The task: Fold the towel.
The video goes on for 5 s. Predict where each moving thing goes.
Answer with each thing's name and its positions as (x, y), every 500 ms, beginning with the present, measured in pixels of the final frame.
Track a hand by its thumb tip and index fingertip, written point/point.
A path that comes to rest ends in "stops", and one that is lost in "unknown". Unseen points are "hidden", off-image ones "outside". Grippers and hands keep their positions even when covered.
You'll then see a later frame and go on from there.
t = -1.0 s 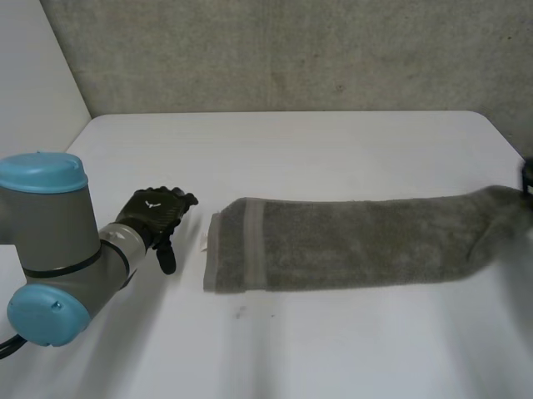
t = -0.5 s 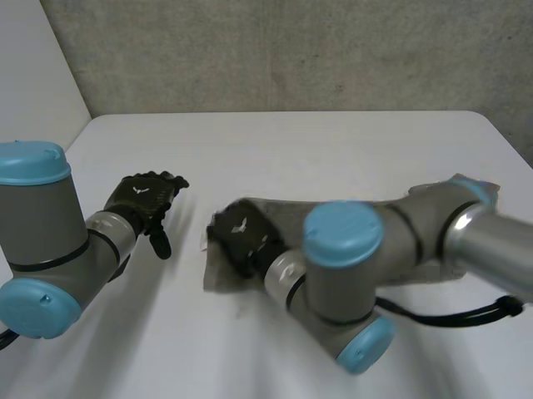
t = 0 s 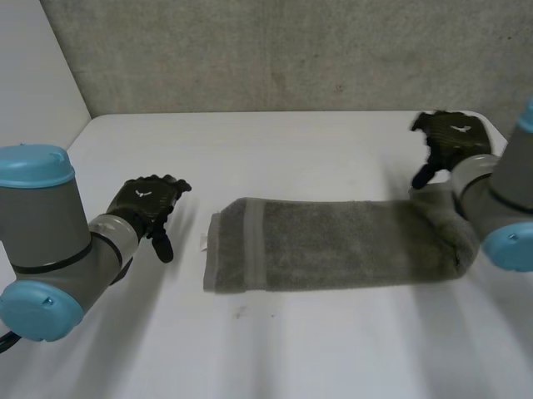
gray towel: (341, 241) (341, 241) (339, 240) (325, 236) (296, 243) (296, 243) (299, 244) (302, 245) (296, 246) (276, 248) (264, 251)
left robot hand: (167, 259)/(190, 188) (170, 265)/(193, 195) (170, 265)/(193, 195) (165, 258)/(187, 185) (160, 251)/(182, 178) (219, 247)/(242, 172) (216, 250)/(235, 177) (213, 254)/(228, 182) (211, 244)/(222, 171) (210, 215)/(218, 135) (221, 245)/(227, 171)
right robot hand: (416, 185)/(412, 128) (414, 201)/(416, 168) (423, 189)/(421, 167) (346, 158)/(340, 137) (230, 291)/(207, 241) (375, 276)/(353, 214) (377, 267)/(364, 215) (380, 259)/(376, 216) (367, 247)/(363, 200) (332, 232)/(315, 159) (311, 252)/(289, 179)

